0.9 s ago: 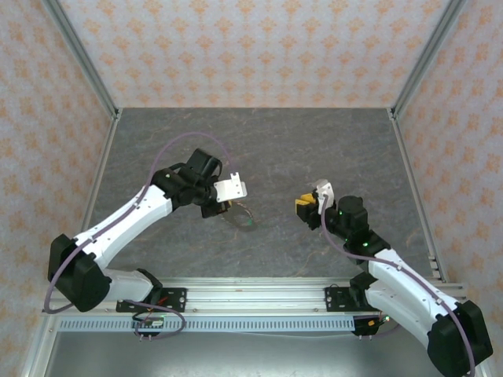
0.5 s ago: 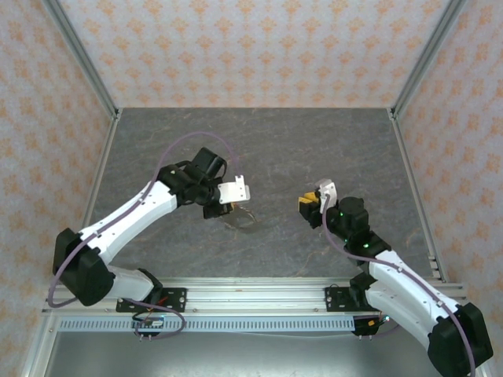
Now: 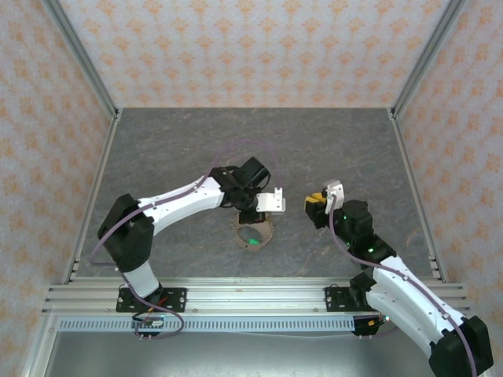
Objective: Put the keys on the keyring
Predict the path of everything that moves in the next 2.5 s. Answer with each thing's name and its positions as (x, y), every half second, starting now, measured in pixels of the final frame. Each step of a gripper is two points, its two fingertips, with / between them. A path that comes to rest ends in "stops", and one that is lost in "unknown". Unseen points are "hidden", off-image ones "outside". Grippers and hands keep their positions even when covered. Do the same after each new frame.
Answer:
large metal keyring with tagged keys: (253, 231) (266, 240) stops
robot's left gripper: (264, 217)/(264, 217) (278, 223)/(279, 228) (233, 180)/(249, 198) (164, 168)/(194, 173) (161, 175)/(188, 178) (156, 177)/(183, 177)
robot's right gripper: (307, 198)/(313, 196) (318, 193)/(326, 191) (333, 184)/(352, 184) (339, 179)/(357, 181) (339, 170)/(365, 176) (339, 171)/(365, 177)

